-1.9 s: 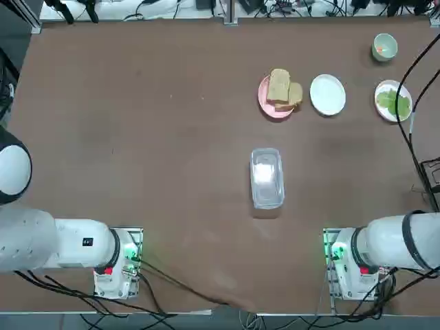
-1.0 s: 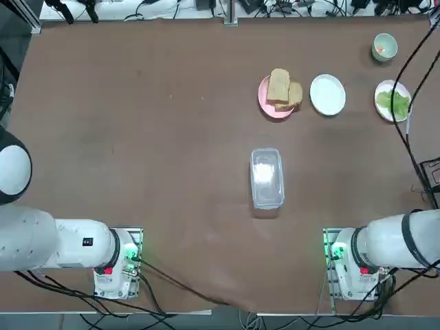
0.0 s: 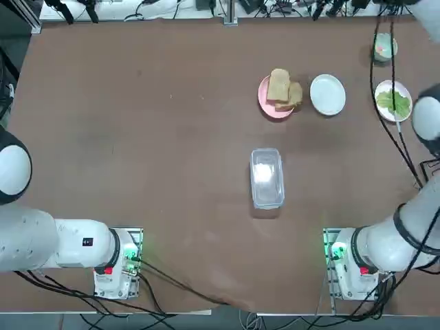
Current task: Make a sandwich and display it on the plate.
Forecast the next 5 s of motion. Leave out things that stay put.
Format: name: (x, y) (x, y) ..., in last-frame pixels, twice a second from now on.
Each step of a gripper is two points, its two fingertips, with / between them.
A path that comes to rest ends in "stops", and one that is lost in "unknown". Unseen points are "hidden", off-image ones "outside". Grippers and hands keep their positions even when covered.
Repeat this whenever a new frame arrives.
right gripper: (314, 19)/(329, 16) (300, 39)/(311, 34) (290, 54)/(298, 48) (284, 62)/(291, 56) (282, 68)/(288, 63) (283, 72)/(290, 67) (283, 75)/(290, 70) (282, 76)/(288, 72) stops

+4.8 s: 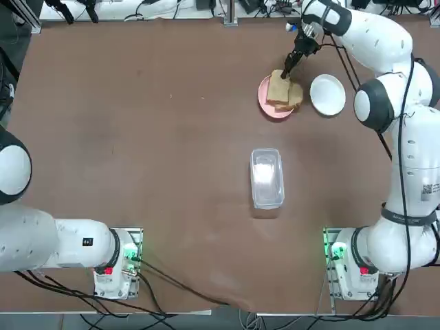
bread slice: (278, 87) (280, 83) (285, 77) (302, 65) (319, 53) (332, 47) (342, 55) (344, 67) (340, 73) (337, 78) (334, 81)
right gripper: (283, 78)/(286, 75) (284, 72)/(287, 69) (290, 65)/(293, 62) (308, 53)/(311, 51) (327, 41)/(330, 40) (341, 36)/(344, 36) (352, 43)/(354, 45) (354, 56)/(357, 59) (351, 64)/(354, 68) (348, 71)/(350, 75) (344, 74)/(347, 77)

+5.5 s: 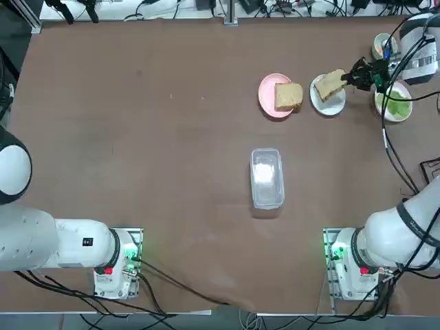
bread slice: (331, 85) (329, 87) (326, 91) stops
right gripper: (341, 78)/(344, 81) (340, 80)/(342, 84) (339, 79)/(344, 89) (345, 72)/(353, 86) (357, 61)/(368, 70) (359, 48)/(372, 56) (365, 46)/(381, 48) (372, 44)/(390, 41) (374, 48)/(388, 43) (374, 53)/(382, 49) (374, 57)/(377, 53)

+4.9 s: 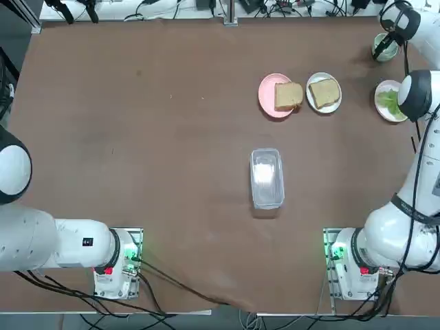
light green cup: (384, 47) (385, 46) (386, 44) (388, 37) (377, 38) (353, 47) (333, 63) (324, 76) (325, 78) (327, 80) (329, 78)
right gripper: (374, 58)/(377, 53) (374, 57)/(377, 52) (374, 55)/(377, 51) (375, 47)/(377, 44) (363, 42)/(366, 39) (342, 43)/(345, 41) (324, 54)/(327, 52) (318, 65)/(321, 63) (322, 67)/(325, 65) (324, 71)/(328, 69) (329, 69)/(332, 68)

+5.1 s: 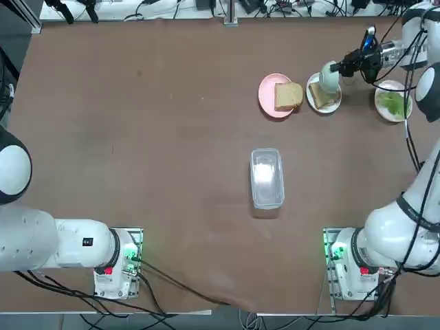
light green cup: (329, 77) (330, 78) (331, 79) (332, 78) (333, 77) (331, 79) (338, 73) (347, 65) (357, 56) (374, 49) (390, 45)
right gripper: (330, 69)/(333, 67) (332, 71)/(334, 69) (334, 72)/(336, 69) (337, 72)/(339, 69) (338, 71)/(340, 68) (337, 72)/(339, 70) (342, 67)/(344, 64) (348, 59)/(351, 57) (355, 52)/(357, 49) (366, 53)/(369, 49) (379, 55)/(382, 51)

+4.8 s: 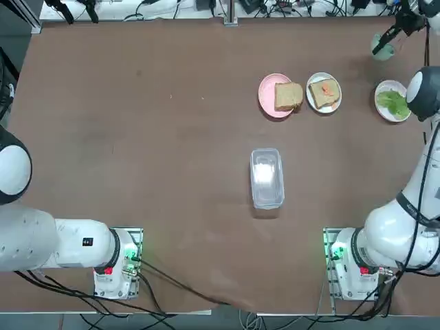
light green cup: (382, 47) (394, 45) (392, 47) (390, 48) stops
right gripper: (373, 54)/(375, 50) (382, 55)/(385, 52) (381, 57)/(383, 53) (378, 59)/(382, 54) (380, 55)/(384, 48) (391, 58)/(401, 50) (399, 76)/(414, 67) (397, 94)/(412, 88) (393, 102)/(408, 98) (391, 107)/(403, 105) (394, 107)/(400, 106)

